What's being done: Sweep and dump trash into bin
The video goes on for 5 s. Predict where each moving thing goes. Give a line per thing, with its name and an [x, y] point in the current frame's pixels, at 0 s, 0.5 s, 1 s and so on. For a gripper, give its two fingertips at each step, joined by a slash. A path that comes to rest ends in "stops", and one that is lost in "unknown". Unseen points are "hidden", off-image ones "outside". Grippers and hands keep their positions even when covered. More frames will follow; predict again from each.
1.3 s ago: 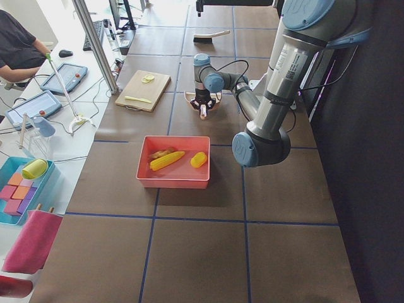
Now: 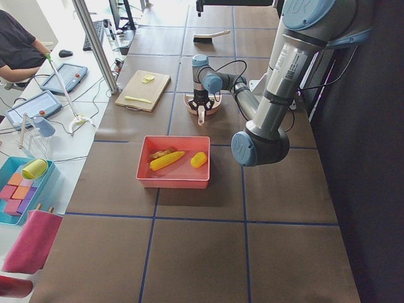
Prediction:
robot's left gripper: [199, 116]/[205, 116] [195, 114]/[206, 115] [190, 107]/[206, 107] [169, 112]/[185, 108] [150, 145]/[165, 137] [141, 185]/[155, 170] [145, 199]/[155, 180] [149, 207]/[157, 185] [159, 217]/[165, 195] [165, 224]/[170, 202] [166, 222]/[170, 199]
robot's right gripper: [200, 16]/[202, 12] [200, 16]/[202, 12] [200, 16]/[202, 11] [197, 13]/[199, 8] [193, 11]/[196, 6] [192, 11]/[194, 6] [194, 9]/[195, 3] [201, 4]/outside stops

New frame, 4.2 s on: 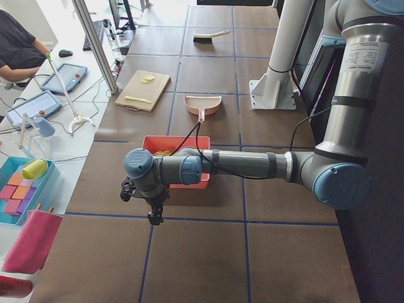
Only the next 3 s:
robot's left gripper: [162, 221]/[168, 199] [165, 223]/[170, 201] [168, 224]/[172, 201] [170, 226]/[174, 203] stops

